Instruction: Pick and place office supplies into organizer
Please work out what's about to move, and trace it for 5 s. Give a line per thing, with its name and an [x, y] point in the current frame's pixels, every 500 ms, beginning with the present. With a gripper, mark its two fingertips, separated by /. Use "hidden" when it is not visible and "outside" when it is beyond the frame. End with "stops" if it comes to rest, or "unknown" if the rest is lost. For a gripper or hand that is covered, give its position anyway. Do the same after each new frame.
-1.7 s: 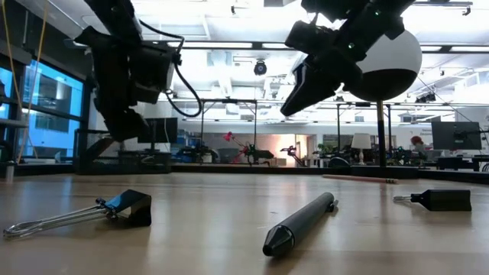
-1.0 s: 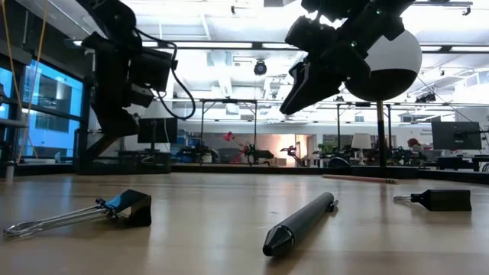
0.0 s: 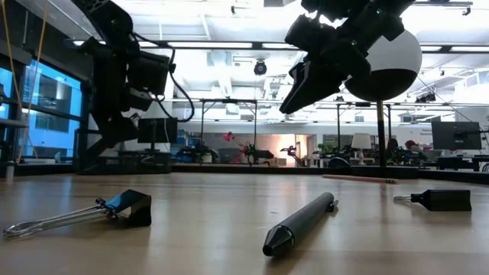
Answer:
black binder clip: [438, 200] [438, 200] [438, 200] [438, 200] [438, 200] [438, 200] [438, 200] [438, 200] [439, 200] [440, 200] [437, 177]
robot's left gripper: [105, 131]/[112, 146] [137, 123]/[143, 131] [208, 94]/[212, 93] [231, 57]/[232, 49] [236, 30]/[234, 16] outside outside [169, 0]/outside [166, 10]/outside [166, 11]/outside [169, 29]/[146, 12]
robot's right gripper: [283, 112]/[279, 112] [287, 111]/[282, 113] [323, 119]/[313, 125] [379, 124]/[360, 130] [407, 116]/[393, 131] [385, 116]/[388, 142] [401, 125]/[413, 132] [422, 170]/[441, 165] [420, 187]/[450, 178] [444, 213]/[470, 204] [473, 213]/[485, 207]

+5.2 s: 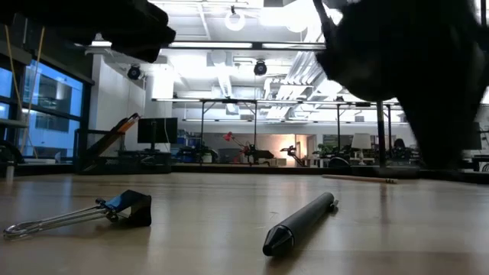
black binder clip: [435, 161] [273, 44] [246, 38] [219, 32] [205, 31] [201, 35] [196, 49] [178, 65] [143, 92] [120, 115] [109, 132]
robot's left gripper: [172, 37]/[150, 26] [182, 27]/[162, 29] [195, 10]/[180, 21] [192, 22]/[178, 36] [191, 23]/[180, 32] [185, 29]/[183, 32] [186, 56]/[186, 57] [161, 66]/[161, 66] [130, 93]/[130, 93] [106, 112]/[106, 112] [100, 127]/[100, 127]
robot's right gripper: [437, 173]/[446, 172] [272, 33]/[287, 60] [206, 23]/[220, 51] [200, 14]/[213, 44] [196, 18]/[209, 46] [195, 22]/[208, 49] [207, 44]/[219, 65] [263, 73]/[278, 95] [259, 76]/[271, 88] [260, 72]/[266, 78] [256, 70]/[263, 76]

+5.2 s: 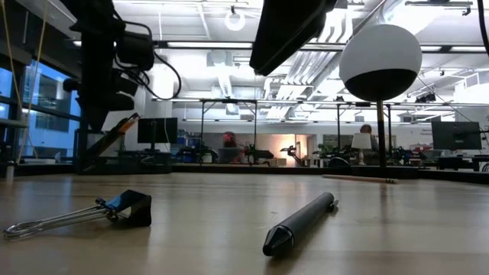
black binder clip: [105, 137] [108, 140] [113, 143] [114, 144] [115, 145] [117, 147] [118, 149] [119, 150] [120, 151] [122, 155] [122, 155]
robot's left gripper: [97, 131]/[97, 132] [98, 131]/[104, 135] [117, 134]/[122, 136] [139, 141]/[139, 141] [131, 151]/[131, 151] [118, 150]/[118, 150] [111, 148]/[111, 148] [111, 143]/[111, 143] [112, 147]/[112, 147] [138, 138]/[138, 138] [140, 150]/[140, 150]
robot's right gripper: [256, 69]/[263, 75] [258, 67]/[266, 74] [257, 66]/[265, 73] [260, 63]/[267, 71] [259, 64]/[267, 70] [258, 63]/[266, 70] [258, 63]/[266, 70] [258, 63]/[267, 70] [258, 63]/[267, 70] [260, 60]/[268, 67] [260, 58]/[268, 64]

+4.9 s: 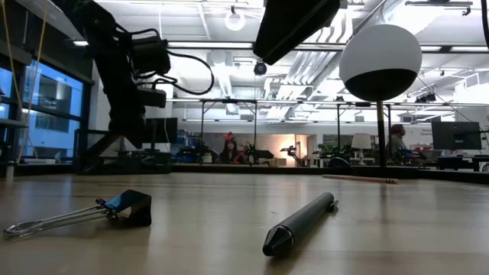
black binder clip: [122, 155] [122, 155] [125, 157] [126, 157] [126, 157] [126, 157] hidden hidden hidden hidden [130, 163]
robot's left gripper: [140, 148]/[140, 148] [123, 150]/[123, 150] [142, 140]/[142, 140] [140, 152]/[141, 154] [133, 148]/[135, 154] [137, 152]/[139, 156] [130, 152]/[131, 158] [124, 154]/[124, 160] [126, 153]/[126, 159] [116, 147]/[116, 153] [116, 145]/[115, 152]
robot's right gripper: [260, 58]/[268, 64] [260, 58]/[268, 65] [259, 58]/[268, 65] [260, 58]/[268, 64] [258, 58]/[267, 65] [247, 61]/[261, 72] [244, 59]/[262, 73] [247, 55]/[264, 69] [258, 47]/[271, 61] [256, 50]/[270, 63] [256, 50]/[269, 62]

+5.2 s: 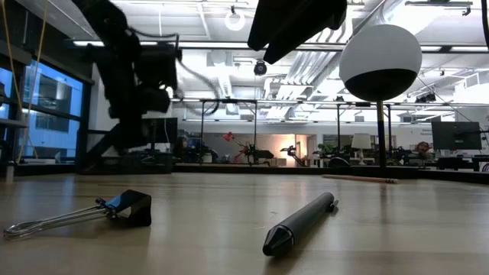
black pen: [301, 222] [301, 222] [301, 222] [301, 222] [277, 218] [277, 205] [293, 209] [296, 209] [273, 140] [257, 88] [262, 100]
robot's left gripper: [136, 137]/[137, 143] [144, 138]/[144, 143] [147, 107]/[145, 109] [140, 22]/[132, 17] [138, 72]/[131, 70] [137, 78]/[129, 77] [136, 77]/[128, 75] [138, 74]/[129, 72] [144, 63]/[135, 60] [155, 36]/[147, 29] [167, 53]/[155, 54]
robot's right gripper: [255, 51]/[269, 63] [258, 46]/[271, 59] [276, 51]/[279, 68] [344, 189]/[308, 172] [325, 212]/[308, 203] [330, 206]/[329, 205] [338, 215]/[324, 207] [339, 220]/[337, 219] [333, 165]/[331, 164] [295, 100]/[294, 100] [286, 106]/[286, 107]

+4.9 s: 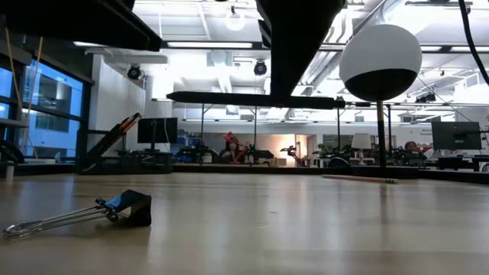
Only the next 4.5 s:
black pen: [261, 100] [262, 101] [247, 91] [241, 89] [240, 89] [235, 85] [213, 60] hidden hidden hidden
robot's left gripper: [161, 45]/[150, 44] [180, 54]/[162, 69] [197, 80]/[185, 107] [202, 80]/[193, 105] [214, 107]/[213, 111] [211, 112]/[210, 114] [182, 89]/[182, 89] [134, 0]/outside outside outside
robot's right gripper: [286, 107]/[286, 107] [288, 107]/[288, 107] [273, 102]/[274, 102] [261, 93]/[262, 94] [260, 93]/[260, 94] [258, 87]/[260, 90] outside outside outside outside

